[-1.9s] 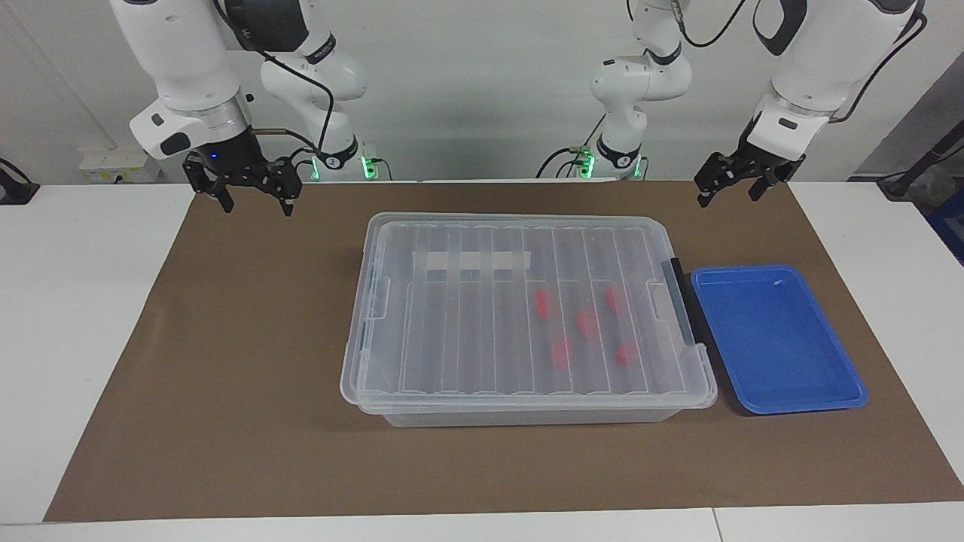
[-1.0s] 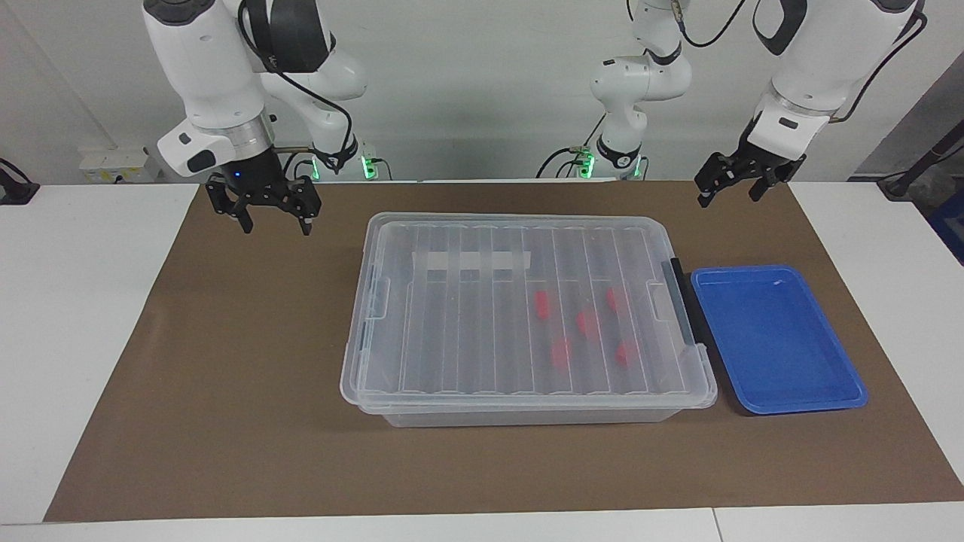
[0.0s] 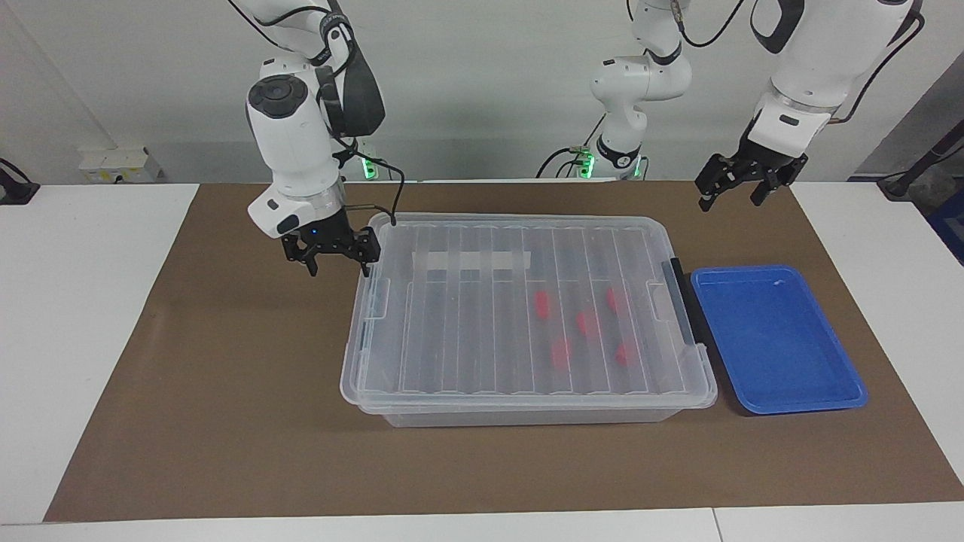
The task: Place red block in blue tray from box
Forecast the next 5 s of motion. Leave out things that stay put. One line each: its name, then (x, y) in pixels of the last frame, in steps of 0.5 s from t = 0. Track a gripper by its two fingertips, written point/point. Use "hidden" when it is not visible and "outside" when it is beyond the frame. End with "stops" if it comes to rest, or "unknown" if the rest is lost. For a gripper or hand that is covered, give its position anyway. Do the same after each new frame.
clear plastic lid: (524, 309) (524, 309) (507, 309) (466, 309) (432, 309) (409, 309) (399, 309) (395, 309) (391, 309) stops
robot's left gripper: (708, 207)/(755, 201) (707, 207)/(755, 201) (705, 212)/(753, 206) (694, 230)/(740, 223) (640, 258)/(685, 250) (604, 296)/(646, 286) (591, 303)/(631, 293) (582, 310)/(621, 300) (569, 320)/(606, 311) stops
robot's right gripper: (317, 273)/(366, 274) (329, 273)/(376, 273) (313, 279)/(361, 275) (268, 288)/(317, 277) (238, 291)/(286, 273) (222, 293)/(269, 271) (214, 293)/(261, 270) (211, 293)/(258, 270) (209, 293)/(256, 270) (202, 292)/(250, 270) (199, 281)/(248, 261)

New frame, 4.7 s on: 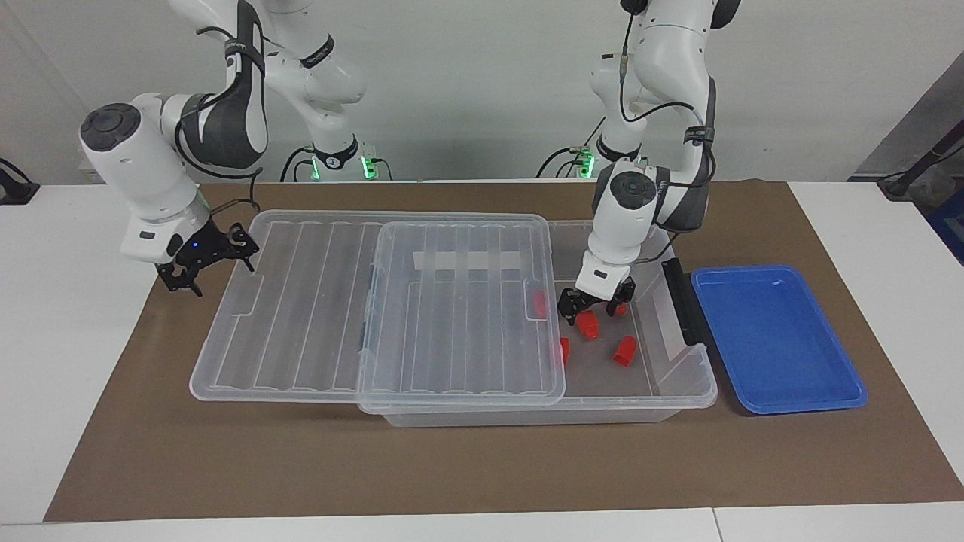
red block: (587, 324) (587, 324) (593, 324) (614, 317) (677, 299) (766, 284) (794, 304) (778, 321) (766, 323) (756, 326) (753, 328)
robot's left gripper: (572, 324)/(608, 315) (571, 327)/(604, 320) (580, 328)/(594, 325) (601, 320)/(616, 315) (659, 295)/(675, 290) (757, 280)/(774, 277) (781, 303)/(796, 301) (768, 321)/(782, 319) (754, 326)/(768, 324) (746, 326)/(760, 324) (743, 327)/(756, 325)
robot's right gripper: (202, 292)/(249, 270) (198, 263)/(249, 247) (224, 226)/(276, 227) (239, 207)/(293, 213) (236, 212)/(291, 218) (228, 207)/(282, 215) (221, 205)/(274, 213) (222, 202)/(274, 210) (223, 203)/(275, 211) (217, 218)/(268, 226) (203, 261)/(218, 263)

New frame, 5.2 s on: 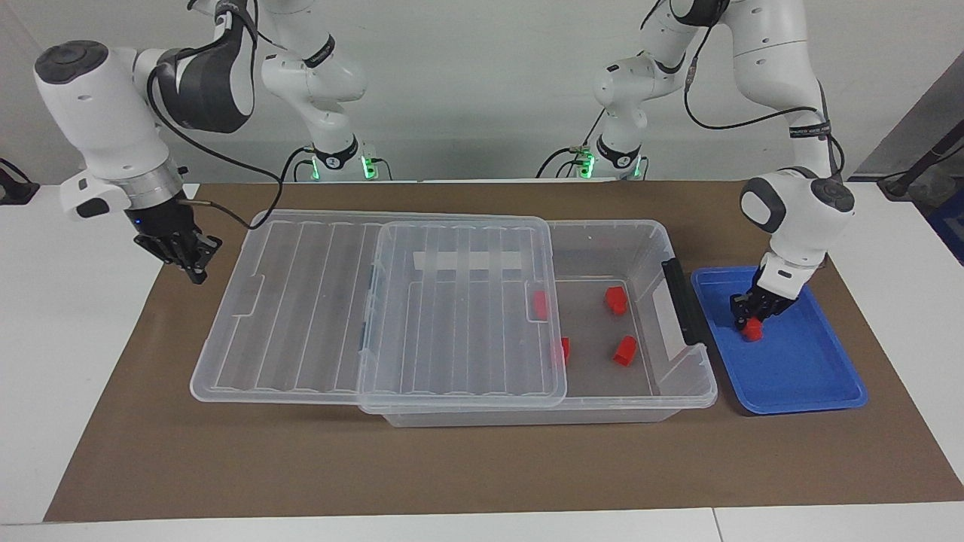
clear plastic lid: (386, 309) (386, 309) (391, 309) (418, 309) (464, 309) (492, 309) (512, 309) (522, 309) stops
robot's left gripper: (742, 328)/(755, 326) (739, 328)/(759, 325) (750, 325)/(772, 322) (773, 262)/(804, 260) (757, 206)/(803, 202) (749, 207)/(798, 203) (744, 207)/(793, 203) (745, 207)/(794, 203) (758, 199)/(808, 195) (754, 213)/(804, 210) (753, 212)/(803, 209)
robot's right gripper: (200, 278)/(201, 278) (203, 305)/(203, 305) (219, 313)/(219, 313) (248, 310)/(249, 310) (294, 303)/(295, 303) (323, 298)/(323, 297) (342, 293)/(342, 293) (350, 291)/(351, 291) (352, 291)/(353, 291) (342, 279)/(342, 279) (283, 265)/(302, 266)

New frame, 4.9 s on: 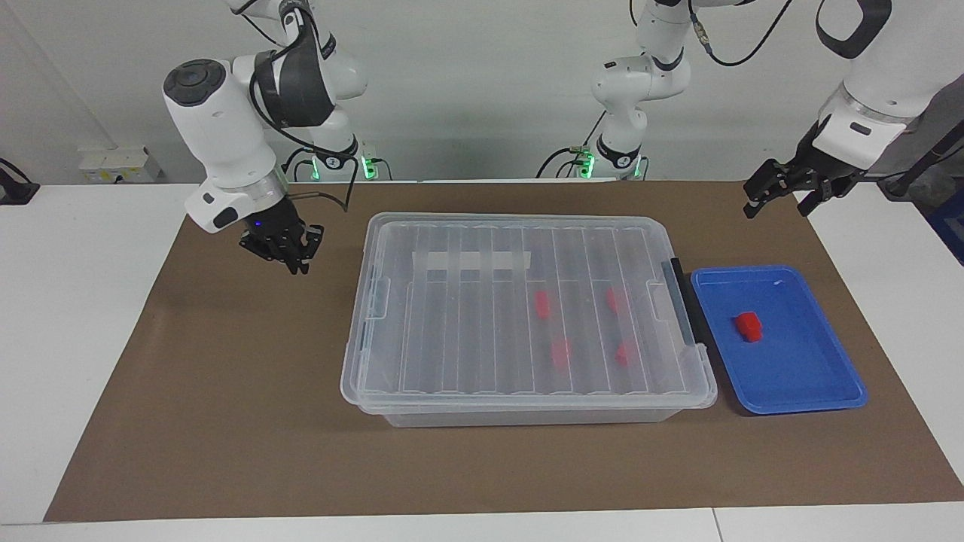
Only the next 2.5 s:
robot's left gripper: (753, 213)/(803, 210) (746, 209)/(797, 207) (745, 206)/(795, 204) (739, 202)/(788, 200) (736, 207)/(785, 204) (733, 212)/(782, 209)
robot's right gripper: (299, 271)/(305, 270) (231, 237)/(279, 242) (195, 208)/(247, 216) (207, 205)/(260, 213) (215, 207)/(268, 213) (216, 207)/(268, 214)

